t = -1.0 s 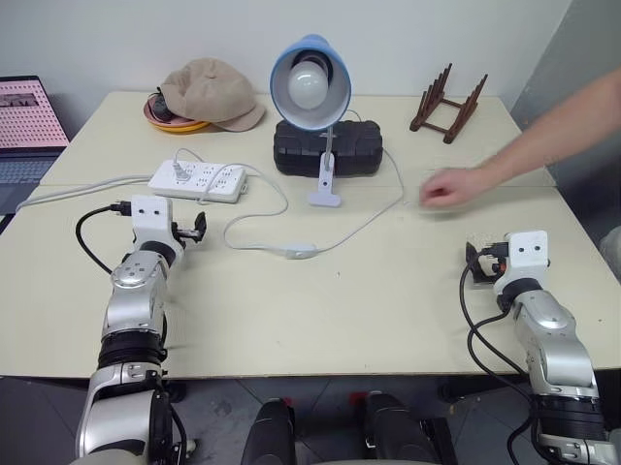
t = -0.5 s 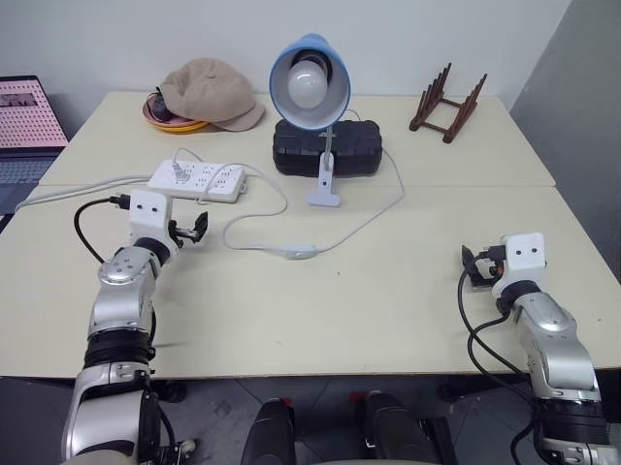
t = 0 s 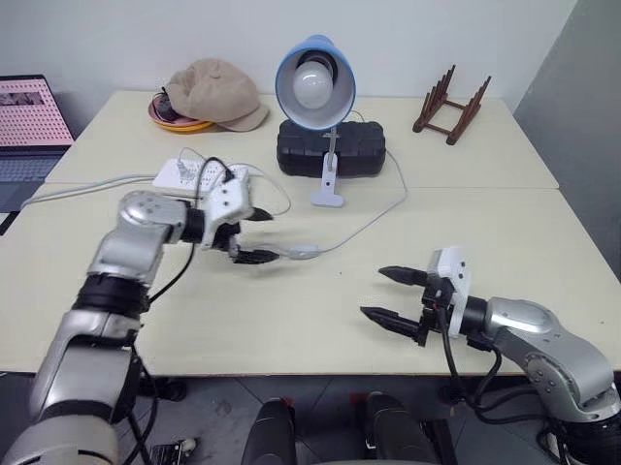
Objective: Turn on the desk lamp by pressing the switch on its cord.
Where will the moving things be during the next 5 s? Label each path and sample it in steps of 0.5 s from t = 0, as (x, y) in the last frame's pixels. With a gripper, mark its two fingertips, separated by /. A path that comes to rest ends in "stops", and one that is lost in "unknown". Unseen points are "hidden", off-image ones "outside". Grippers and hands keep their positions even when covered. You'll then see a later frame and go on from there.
white inline cord switch: (301, 252) (301, 252) (301, 252) (322, 244) (352, 230) (360, 226) (361, 226) (361, 226) (342, 256) (335, 269) (340, 272)
left gripper: (279, 256)/(274, 218) (288, 278)/(291, 241) (293, 265)/(290, 250) (318, 258)/(315, 251) (352, 251)/(349, 246) (362, 249)/(359, 245) (363, 251)/(360, 247) (364, 253)/(361, 249) (339, 274)/(335, 264) (314, 278)/(310, 260) (280, 277)/(278, 243)
right gripper: (360, 308)/(377, 270) (362, 314)/(384, 281) (365, 311)/(388, 278) (365, 282)/(382, 265) (362, 236)/(367, 246) (351, 217)/(359, 233) (352, 223)/(358, 233) (352, 229)/(357, 234) (369, 269)/(393, 250) (377, 296)/(406, 265) (386, 313)/(408, 277)

